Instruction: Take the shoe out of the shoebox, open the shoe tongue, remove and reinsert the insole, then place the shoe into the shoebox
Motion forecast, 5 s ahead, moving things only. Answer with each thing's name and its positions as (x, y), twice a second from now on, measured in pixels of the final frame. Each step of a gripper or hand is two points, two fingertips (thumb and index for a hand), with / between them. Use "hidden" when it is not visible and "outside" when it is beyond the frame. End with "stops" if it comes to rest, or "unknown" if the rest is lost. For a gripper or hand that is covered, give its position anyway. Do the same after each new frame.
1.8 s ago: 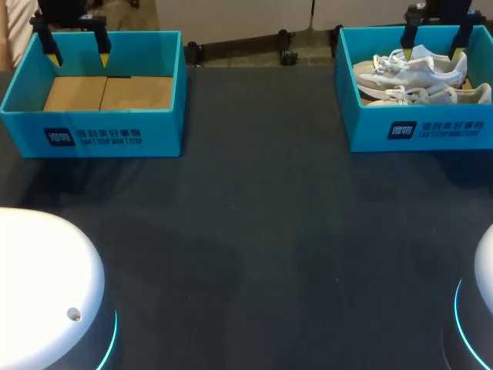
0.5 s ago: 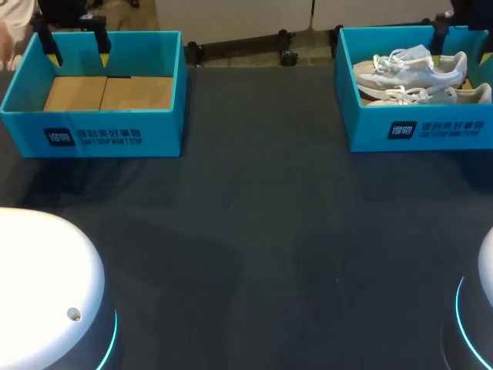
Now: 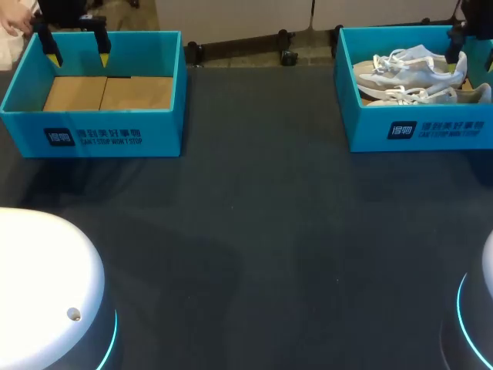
white sneaker: (428, 103) (428, 103) (428, 103) (428, 103) (428, 103) (428, 103) (428, 103) (428, 99) (430, 90) (434, 71) (436, 47)
human hand: (16, 35)/(30, 34) (11, 52)/(5, 66) (14, 58)/(9, 69) (17, 62)/(12, 71) outside outside outside outside outside outside outside
robot's right gripper: (453, 73)/(485, 70) (462, 78)/outside (470, 85)/outside (472, 93)/outside (468, 100)/outside (468, 105)/outside (466, 110)/outside (478, 111)/(484, 111) (488, 99)/(491, 99) outside outside

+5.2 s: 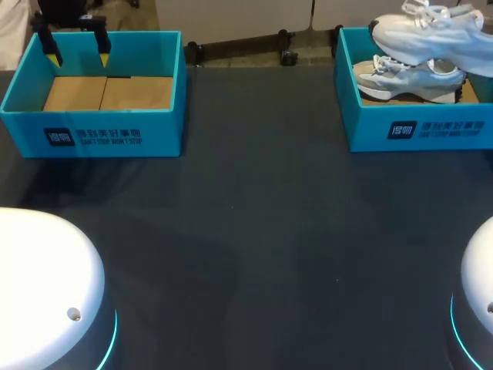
white sneaker: (437, 39) (422, 43) (390, 78) (365, 104) (339, 129) (316, 165) (292, 200) (284, 220) (287, 230) (284, 235) (274, 241)
robot's right gripper: outside outside (467, 86)/(473, 86) (426, 124)/(431, 124) (423, 127)/(429, 127) (389, 171)/(395, 171) (368, 200)/(374, 201) (359, 220)/(364, 221) (364, 231)/(369, 232) (360, 234)/(365, 234) (350, 238)/(355, 238)

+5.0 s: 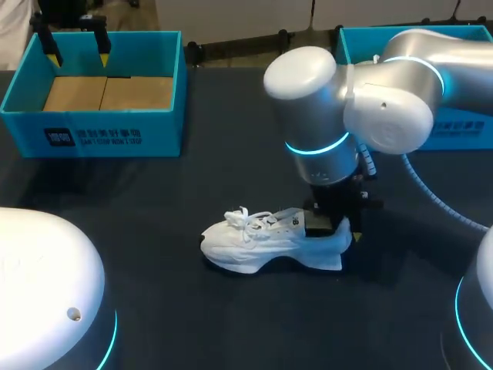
white sneaker: (274, 241) (271, 247) (267, 253) (263, 258) stops
robot's right gripper: (350, 238)/(355, 238) (347, 243)/(352, 243) (342, 250)/(347, 250) (331, 251)/(344, 251) (318, 247)/(353, 246) (317, 234)/(361, 238) (333, 207)/(381, 208) (349, 193)/(395, 186) (371, 196)/(412, 183) (390, 197)/(414, 179) (416, 213)/(411, 189)

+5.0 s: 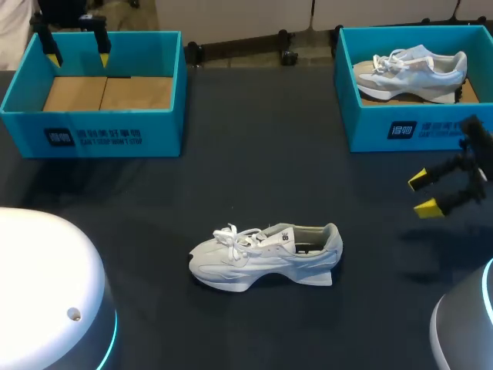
robot's right gripper: (416, 213)/(411, 189) (430, 229)/(413, 192) (425, 234)/(414, 195) (402, 256)/(396, 217) (381, 263)/(376, 226) (369, 263)/(364, 227) (356, 267)/(350, 231) (347, 270)/(341, 234) (338, 272)/(333, 235) (329, 274)/(324, 237) (323, 273)/(318, 236)

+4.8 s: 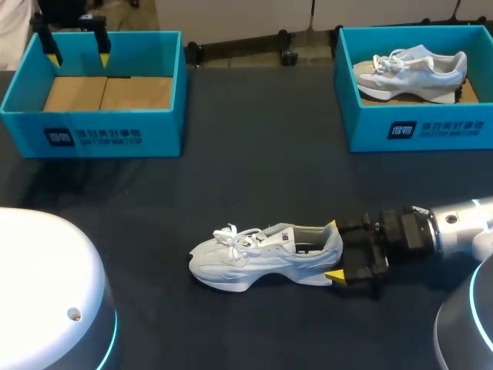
robot's left gripper: (63, 64)/(103, 63) (63, 64)/(103, 63) (63, 64)/(103, 63) (63, 64)/(103, 63) (63, 64)/(103, 63) (66, 66)/(106, 64) (91, 86)/(134, 82) (135, 110)/(180, 106) (179, 137)/(224, 135) (183, 140)/(229, 138) (206, 173)/(252, 171)
robot's right gripper: (325, 274)/(320, 237) (320, 274)/(315, 236) (313, 275)/(309, 237) (309, 275)/(305, 237) (308, 273)/(304, 242) stops

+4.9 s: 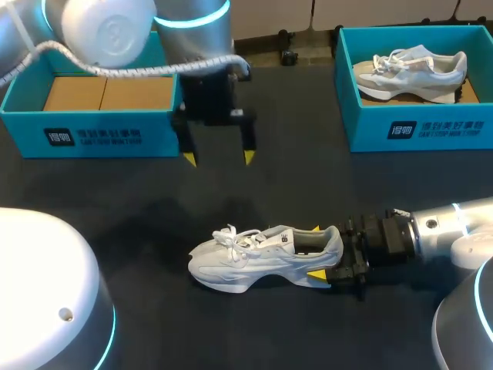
robot's left gripper: (199, 162)/(245, 160) (234, 196)/(280, 197) (259, 216)/(304, 219) (262, 232)/(305, 239) (255, 235)/(293, 245) (258, 237)/(285, 247) (262, 236)/(276, 241) (260, 232)/(262, 232) (230, 230)/(232, 230) (208, 239)/(210, 239) (194, 249)/(204, 247)

